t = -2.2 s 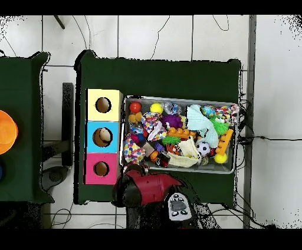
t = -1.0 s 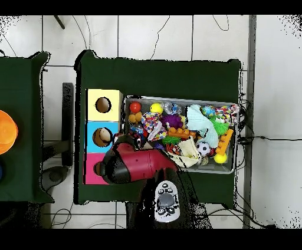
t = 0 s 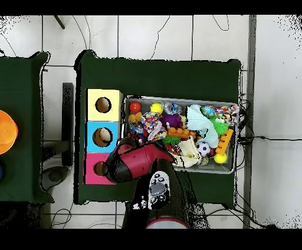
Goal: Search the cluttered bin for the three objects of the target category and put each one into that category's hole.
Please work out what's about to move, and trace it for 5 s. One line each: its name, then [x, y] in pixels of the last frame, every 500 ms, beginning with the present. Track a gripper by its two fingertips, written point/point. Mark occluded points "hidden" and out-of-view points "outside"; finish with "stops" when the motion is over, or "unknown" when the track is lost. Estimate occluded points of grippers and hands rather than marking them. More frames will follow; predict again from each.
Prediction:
gripper: [130, 136]/[139, 134] [133, 141]/[142, 139] [134, 138]/[142, 136] [133, 132]/[142, 131] [134, 131]/[143, 130] [134, 125]/[143, 126] [138, 127]/[147, 130] [140, 138]/[148, 143] [144, 149]/[151, 154] [141, 151]/[148, 157] [132, 150]/[139, 155]

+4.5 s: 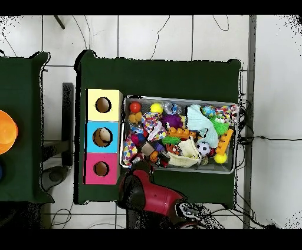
gripper: [143, 151]/[149, 156] [135, 150]/[141, 156] [130, 148]/[137, 154] [134, 150]/[140, 156] [140, 153]/[146, 159] [141, 152]/[147, 158] [141, 147]/[145, 155] [139, 144]/[143, 152] [144, 139]/[148, 146] [145, 134]/[148, 141] [139, 133]/[143, 141]

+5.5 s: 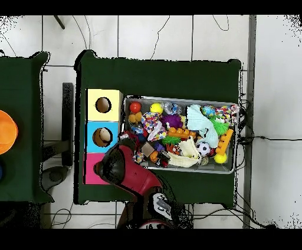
gripper: [132, 129]/[136, 137] [133, 120]/[137, 128] [135, 115]/[139, 122] [134, 119]/[138, 127] [138, 121]/[142, 128] [142, 120]/[146, 128] [142, 120]/[147, 128] [141, 122]/[146, 130] [141, 124]/[145, 132] stops

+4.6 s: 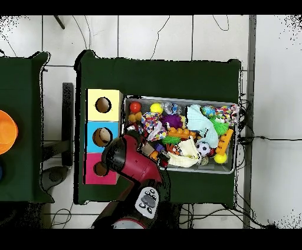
gripper: [141, 124]/[145, 132] [142, 125]/[147, 132] [144, 126]/[149, 134] [146, 127]/[150, 134] [142, 127]/[147, 135] [140, 128]/[144, 135] [139, 128]/[143, 135] [141, 128]/[145, 136] [140, 131]/[144, 138] stops

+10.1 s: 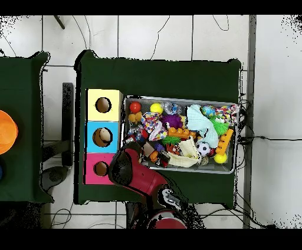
blue and white plastic-wrapped toy: [136, 132] [134, 141] [132, 148] [127, 153] [118, 160] [110, 166] [109, 169] [109, 161] [109, 154] [109, 146] [107, 141]
gripper: [137, 137]/[139, 140] [134, 148]/[136, 151] [131, 154]/[133, 156] [124, 161]/[126, 163] [116, 166]/[118, 167] [107, 173]/[108, 174] [107, 176]/[108, 177] [105, 168]/[107, 169] [107, 161]/[108, 162] [106, 153]/[107, 154] [103, 148]/[104, 149]

